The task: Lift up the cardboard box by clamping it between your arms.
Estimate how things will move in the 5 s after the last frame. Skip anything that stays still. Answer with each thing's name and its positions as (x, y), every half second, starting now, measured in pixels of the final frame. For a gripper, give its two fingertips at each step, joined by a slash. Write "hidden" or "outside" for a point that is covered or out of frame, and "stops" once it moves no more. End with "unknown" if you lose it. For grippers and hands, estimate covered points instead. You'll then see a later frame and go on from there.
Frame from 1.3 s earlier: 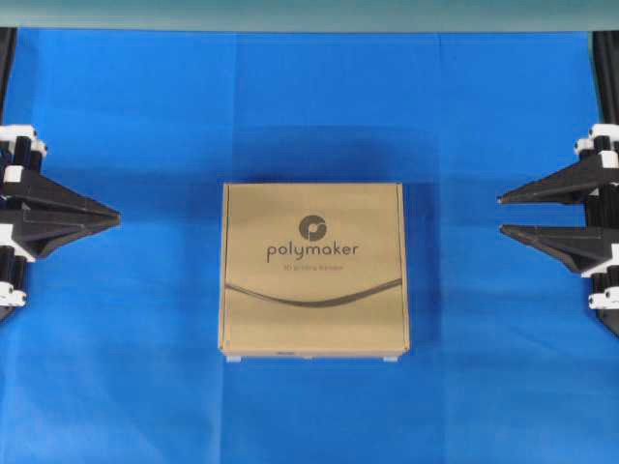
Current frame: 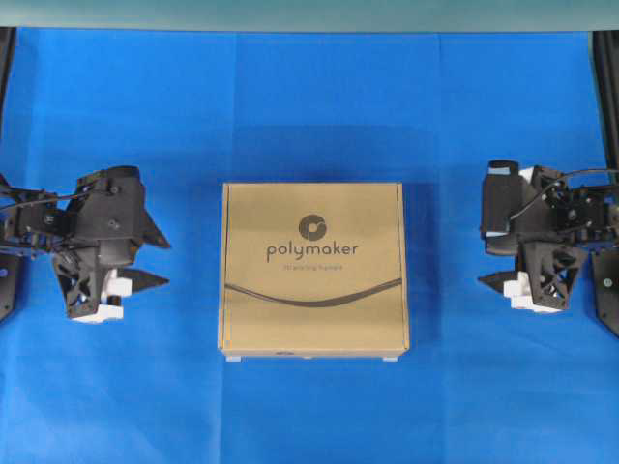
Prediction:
polymaker cardboard box: (313, 270) (313, 270) (313, 270) (314, 268) (314, 267) (316, 248) (319, 225) (321, 204) (322, 200) (321, 220) (322, 251)
left gripper: (171, 246)/(169, 281) (185, 235)/(187, 284) (218, 232)/(220, 280) (223, 229)/(223, 277) (227, 225)/(225, 273) (217, 199)/(214, 255) (203, 167)/(200, 234) (193, 137)/(190, 214) (194, 130)/(190, 208) (208, 160)/(203, 227) (226, 206)/(223, 259)
right gripper: (482, 235)/(477, 278) (458, 234)/(457, 278) (414, 234)/(412, 278) (409, 231)/(409, 278) (404, 229)/(406, 277) (418, 201)/(421, 256) (437, 166)/(440, 230) (450, 135)/(454, 209) (451, 130)/(455, 205) (438, 161)/(441, 226) (419, 206)/(422, 257)

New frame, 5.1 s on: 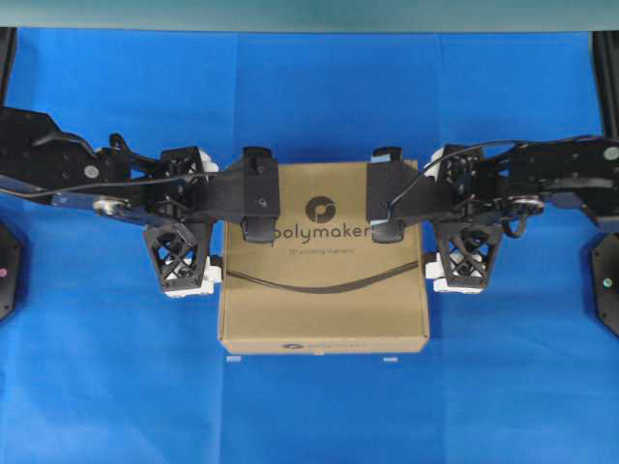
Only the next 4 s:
left gripper: (230, 217)/(227, 266) (230, 226)/(227, 274) (224, 232)/(222, 279) (209, 231)/(210, 277) (195, 223)/(197, 272) (181, 205)/(182, 261) (171, 190)/(170, 251) (174, 183)/(172, 246) (174, 181)/(172, 246)
right gripper: (415, 217)/(418, 264) (406, 225)/(408, 272) (406, 229)/(407, 277) (418, 228)/(417, 275) (438, 218)/(434, 266) (467, 196)/(463, 247) (498, 178)/(493, 232) (528, 179)/(524, 232) (539, 176)/(536, 230)

